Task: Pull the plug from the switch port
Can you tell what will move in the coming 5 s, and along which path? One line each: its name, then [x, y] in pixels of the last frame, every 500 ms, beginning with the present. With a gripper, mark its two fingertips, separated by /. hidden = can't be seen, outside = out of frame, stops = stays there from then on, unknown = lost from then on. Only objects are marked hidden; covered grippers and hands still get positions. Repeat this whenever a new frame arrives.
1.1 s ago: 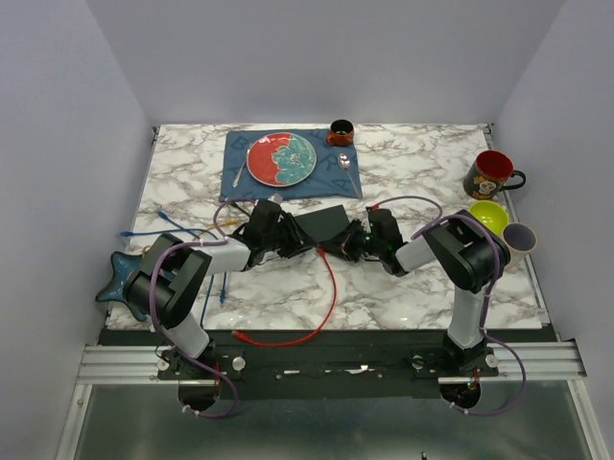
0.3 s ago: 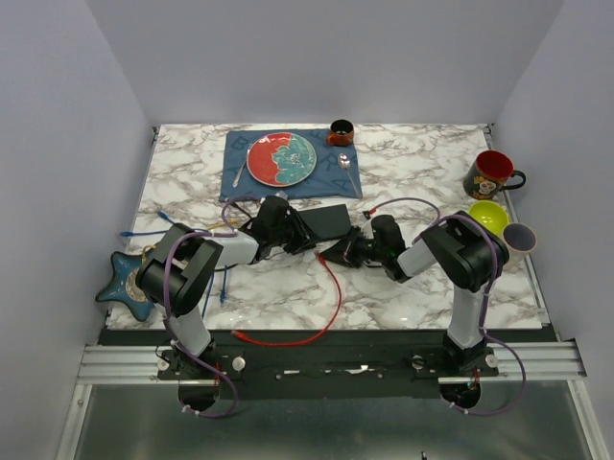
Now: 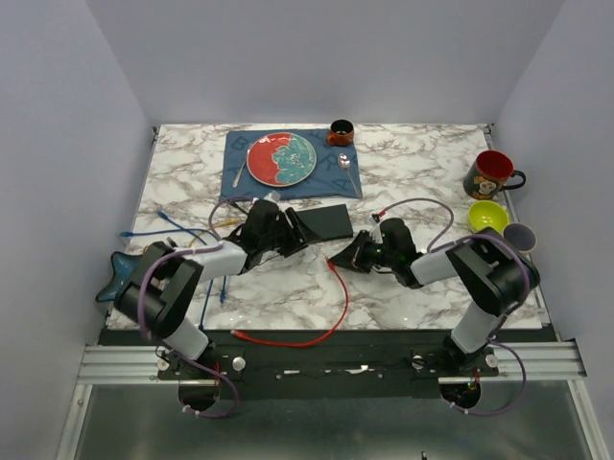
red network cable: [320, 330] [333, 326] [322, 339] [276, 286] [227, 261] [219, 251] stops
black network switch: [322, 224] [322, 224] [322, 224] [322, 224] [322, 224] [322, 224] [322, 224] [322, 224] [322, 234] [319, 249] [319, 250]
robot's left gripper: [307, 245]/[319, 237] [318, 265]/[337, 269] [347, 280]/[352, 282] [278, 221]/[278, 221] [175, 206]/[197, 182] [237, 213]/[260, 197] [273, 230]/[273, 230] [291, 225]/[291, 225] [296, 237]/[296, 237] [285, 250]/[285, 250] [253, 220]/[279, 207]
robot's right gripper: [331, 261]/[331, 261] [334, 239]/[334, 240] [327, 253]/[328, 253] [370, 223]/[379, 228] [358, 243]/[369, 247] [360, 244]/[360, 244] [362, 216]/[362, 216] [353, 222]/[353, 222] [356, 237]/[356, 237] [346, 257]/[346, 257] [361, 235]/[372, 238]

